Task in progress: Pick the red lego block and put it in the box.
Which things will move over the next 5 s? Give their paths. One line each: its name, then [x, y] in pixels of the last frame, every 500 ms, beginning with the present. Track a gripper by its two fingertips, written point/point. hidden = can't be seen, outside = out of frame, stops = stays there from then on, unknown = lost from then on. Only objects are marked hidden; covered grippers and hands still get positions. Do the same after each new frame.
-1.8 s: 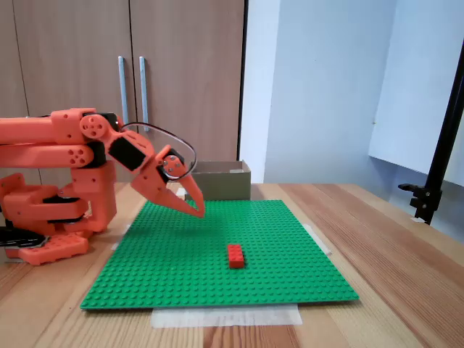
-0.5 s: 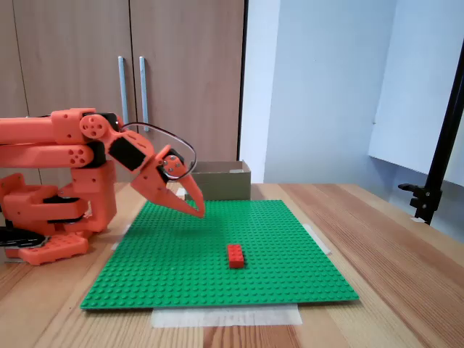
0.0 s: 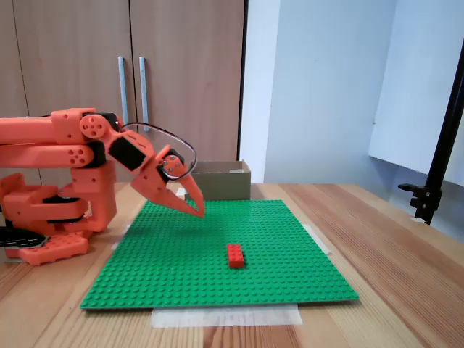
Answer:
gripper: [194, 235]/[194, 235] [195, 234]/[195, 234] [200, 220]/[200, 220] [209, 209]/[209, 209] [216, 215]/[216, 214] [219, 234]/[232, 232] [221, 243]/[252, 240] [217, 255]/[248, 253] [228, 255]/[259, 252] [225, 260]/[256, 257] [225, 263]/[251, 261]

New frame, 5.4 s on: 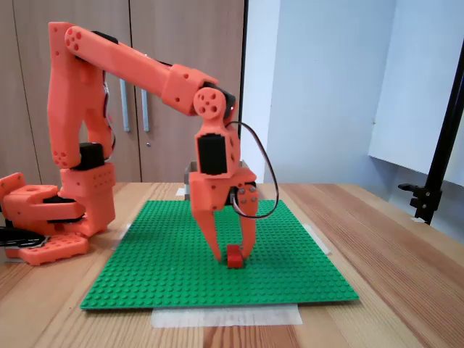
red lego block: [234, 256] [230, 256] [228, 254] [223, 234] [224, 204] [228, 178] [230, 156] [220, 144] [214, 141] [218, 142] [221, 149]
gripper: [226, 264]/[246, 261] [227, 263]/[242, 261] [227, 262]/[238, 260] [222, 243]/[232, 241] [221, 213]/[230, 211] [228, 183]/[236, 181] [232, 161]/[239, 158] [220, 147]/[226, 144] [212, 145]/[218, 142] [219, 145]/[223, 143] [222, 151]/[226, 149]

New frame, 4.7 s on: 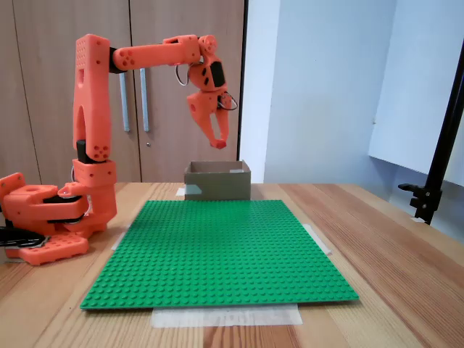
red lego block: [220, 144] [221, 152] [220, 157] [219, 159] [219, 159] [218, 160] [216, 160] hidden hidden hidden hidden
gripper: [219, 148]/[224, 145] [220, 156]/[225, 154] [220, 163]/[225, 162] [219, 162]/[223, 160] [219, 163]/[223, 161] [217, 164]/[222, 161] [215, 164]/[223, 161] [214, 158]/[221, 154] [209, 145]/[209, 145] [199, 147]/[199, 147] [195, 165]/[196, 165]

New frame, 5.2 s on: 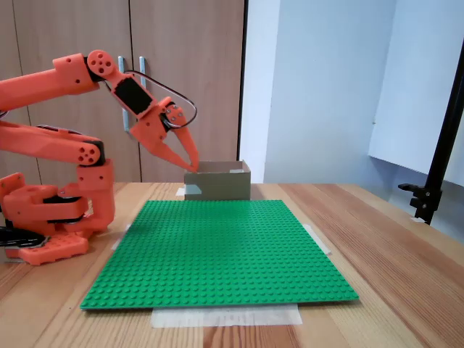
gripper: [198, 172]/[198, 172] [209, 187]/[209, 187] [207, 207]/[207, 207] [201, 219]/[201, 219] [192, 237]/[192, 237] [187, 242]/[187, 242] stops

